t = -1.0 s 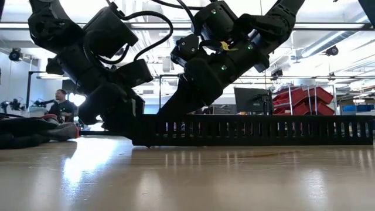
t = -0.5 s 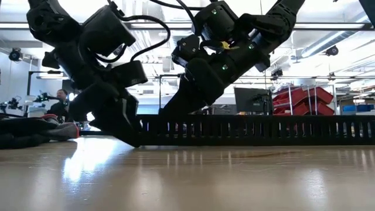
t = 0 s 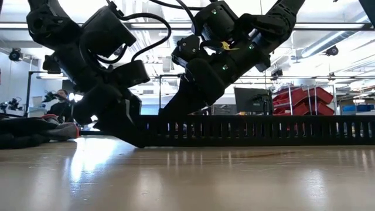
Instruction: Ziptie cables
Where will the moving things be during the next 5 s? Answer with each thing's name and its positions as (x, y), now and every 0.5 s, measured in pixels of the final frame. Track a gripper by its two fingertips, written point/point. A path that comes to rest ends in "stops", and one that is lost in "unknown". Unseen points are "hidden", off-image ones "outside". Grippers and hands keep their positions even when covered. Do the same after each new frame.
black slotted cable duct: (257, 130) (255, 130) (252, 130) (251, 130) stops
left gripper: (142, 147)/(146, 137) (144, 147)/(146, 137) (145, 147)/(146, 138) (145, 147)/(146, 138) (145, 147)/(146, 138) (140, 138)/(144, 130) (139, 103)/(138, 92) (148, 55)/(141, 40) (147, 47)/(147, 34) (126, 56)/(127, 44) (101, 62)/(99, 47)
right gripper: (154, 124)/(152, 121) (153, 123)/(151, 121) (152, 123)/(150, 121) (151, 123)/(149, 121) (151, 123)/(149, 121) (151, 111)/(149, 108) (175, 75)/(173, 68) (216, 40)/(216, 29) (251, 21)/(256, 9) (274, 24)/(280, 12) (287, 38)/(294, 26)

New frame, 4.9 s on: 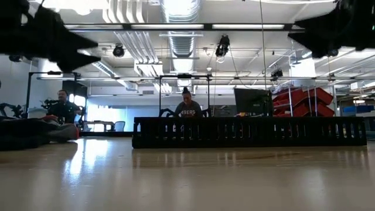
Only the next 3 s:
left gripper: (101, 59)/(98, 45) (104, 73)/(103, 57) (101, 66)/(93, 50) (101, 68)/(92, 51) (102, 72)/(93, 57) (102, 76)/(93, 62) (102, 80)/(94, 68)
right gripper: (288, 35)/(294, 23) (284, 49)/(291, 39) (281, 64)/(288, 49) (283, 77)/(285, 68) (284, 77)/(284, 70) (284, 75)/(289, 65) (284, 72)/(295, 58)

